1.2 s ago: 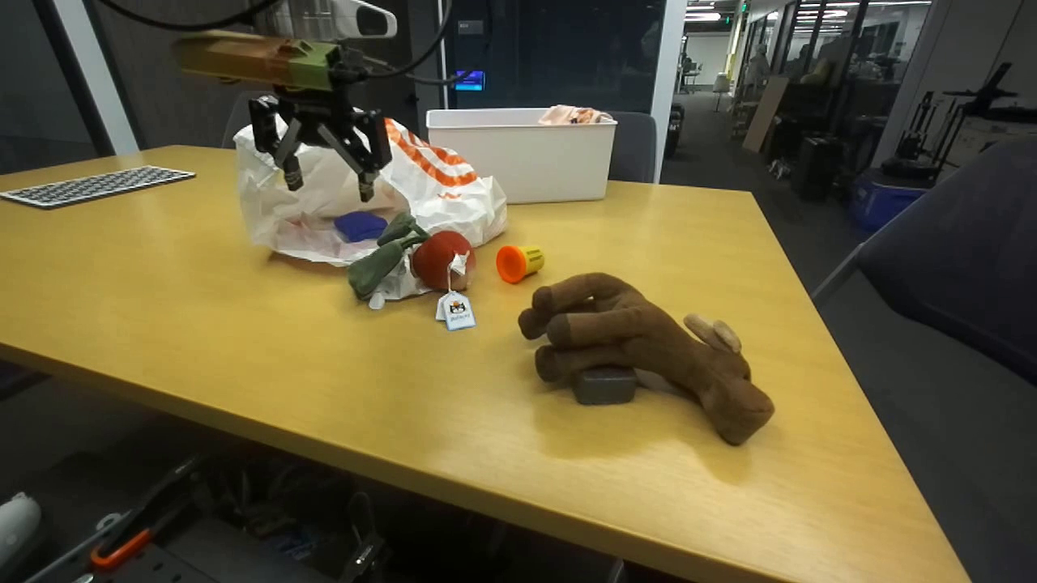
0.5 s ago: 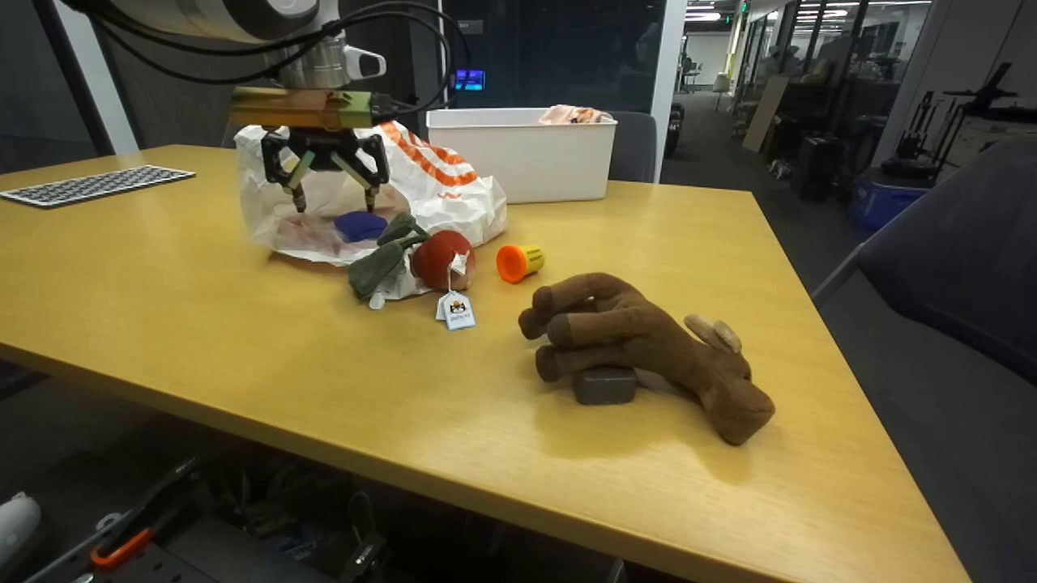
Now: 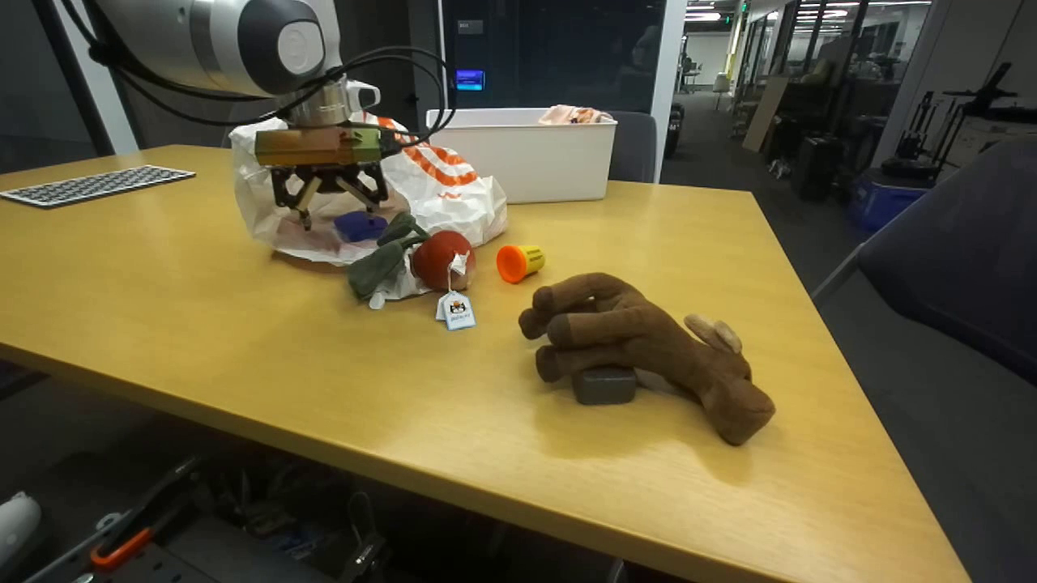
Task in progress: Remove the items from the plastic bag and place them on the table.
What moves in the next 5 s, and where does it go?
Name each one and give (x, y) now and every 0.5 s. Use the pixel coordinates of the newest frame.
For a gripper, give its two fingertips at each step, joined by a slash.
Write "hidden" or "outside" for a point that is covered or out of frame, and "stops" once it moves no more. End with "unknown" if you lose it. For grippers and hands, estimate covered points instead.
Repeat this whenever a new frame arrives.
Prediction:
blue sponge: (361, 227) (363, 227) (367, 225) (371, 224) (378, 221) (381, 211) (386, 189) (399, 183) (401, 149) (435, 171) (462, 263)
white and orange plastic bag: (365, 193) (372, 191) (376, 190) (381, 190) (385, 189) (382, 188) (383, 190) stops
gripper: (370, 224)/(312, 229) (378, 227)/(325, 238) (378, 212)/(326, 224) (396, 214)/(347, 228) (405, 227)/(368, 237) (396, 226)/(378, 231) (391, 204)/(388, 205) (415, 206)/(412, 207) (382, 190)/(378, 191) (453, 133)/(435, 138) (446, 143)/(382, 151)

